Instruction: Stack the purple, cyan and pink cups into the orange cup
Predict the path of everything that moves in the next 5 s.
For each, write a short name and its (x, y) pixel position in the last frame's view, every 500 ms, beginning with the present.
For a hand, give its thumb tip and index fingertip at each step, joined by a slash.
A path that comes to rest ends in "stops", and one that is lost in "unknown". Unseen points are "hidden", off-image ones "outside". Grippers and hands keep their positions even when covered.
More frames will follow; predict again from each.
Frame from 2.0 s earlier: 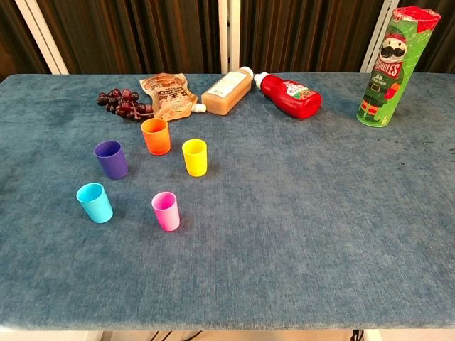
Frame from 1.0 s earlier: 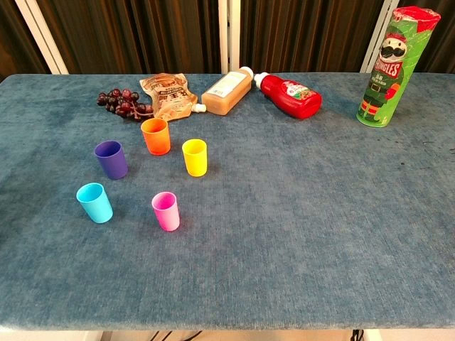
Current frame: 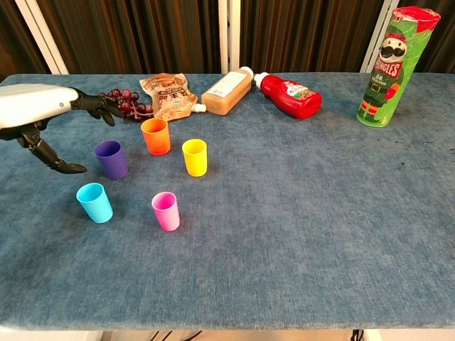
purple cup: (112, 160) (112, 160) (112, 160) (111, 155) (110, 127) (135, 108) (145, 108) (153, 123) (156, 133) stops
five-fingered robot hand: (86, 170)/(123, 116) (97, 170)/(124, 137) (102, 166)/(121, 141) (105, 162)/(119, 142) (105, 133)/(118, 111) (132, 113)/(142, 90) (143, 112)/(152, 91) (146, 120)/(163, 89) (154, 128)/(180, 88) (166, 154)/(197, 115) (177, 166)/(205, 134)

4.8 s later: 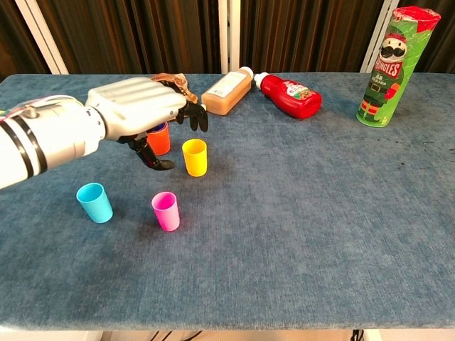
yellow cup: (196, 158) (196, 158) (194, 156) (193, 130) (156, 109) (149, 114) (155, 131) (156, 135) stops
five-fingered robot hand: (173, 166)/(205, 131) (183, 166)/(206, 142) (188, 163)/(204, 145) (190, 138)/(204, 117) (155, 116)/(166, 96) (147, 120)/(160, 102) (145, 119)/(166, 88) (68, 156)/(98, 106) (27, 197)/(63, 137) (66, 222)/(100, 168) (81, 215)/(103, 181)

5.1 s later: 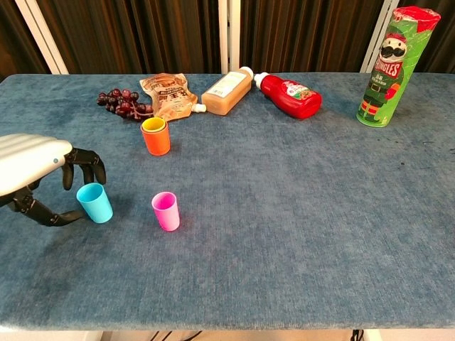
cyan cup: (95, 202) (95, 203) (96, 188) (107, 128) (137, 94) (144, 113) (151, 126) (156, 134) stops
five-fingered robot hand: (83, 213)/(102, 183) (87, 212)/(102, 189) (89, 198)/(102, 174) (101, 137)/(110, 112) (133, 101)/(137, 77) (140, 117)/(145, 93) (140, 121)/(154, 88) (121, 154)/(146, 113) (107, 208)/(141, 164) (143, 224)/(170, 183) (158, 226)/(179, 196)

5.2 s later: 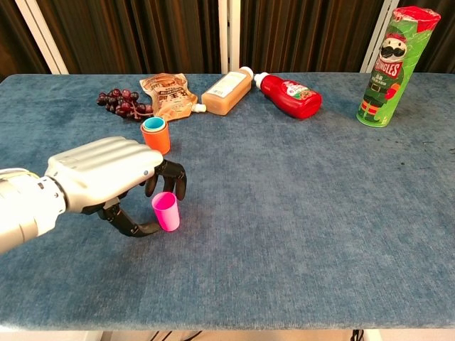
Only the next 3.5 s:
pink cup: (166, 211) (166, 210) (159, 169) (147, 118) (144, 100) (150, 118) (155, 134) (155, 134)
five-fingered robot hand: (161, 226)/(180, 199) (166, 221)/(179, 200) (160, 178)/(169, 158) (149, 124)/(155, 105) (147, 104)/(150, 87) (150, 112)/(155, 87) (146, 109)/(158, 63) outside

